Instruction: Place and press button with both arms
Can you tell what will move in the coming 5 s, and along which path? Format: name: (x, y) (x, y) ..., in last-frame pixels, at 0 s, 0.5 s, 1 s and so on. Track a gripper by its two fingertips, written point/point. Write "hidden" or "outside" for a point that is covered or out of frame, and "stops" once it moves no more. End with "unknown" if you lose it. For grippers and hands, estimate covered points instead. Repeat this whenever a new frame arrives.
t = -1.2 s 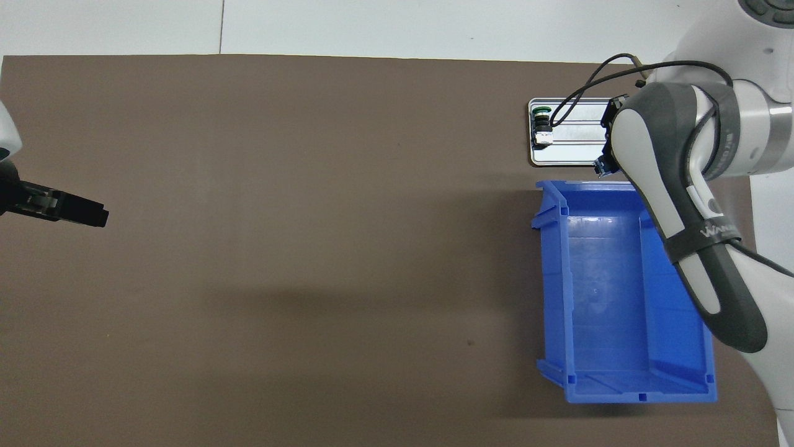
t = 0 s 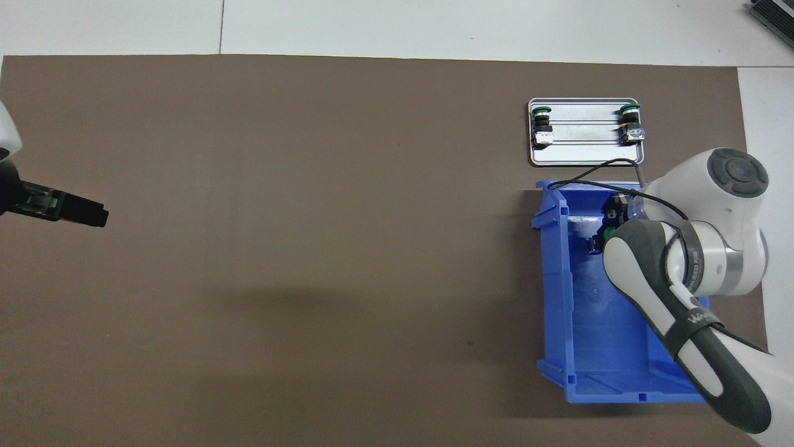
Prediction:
robot's right gripper: (604, 248)/(600, 232) (607, 256)/(601, 220) (618, 247)/(611, 206) (657, 224)/(639, 180) (651, 211)/(611, 173) (656, 197)/(599, 185) (699, 198)/(636, 200) (761, 194)/(697, 200) (739, 202)/(676, 209) (738, 203)/(673, 201) (746, 202)/(680, 200)

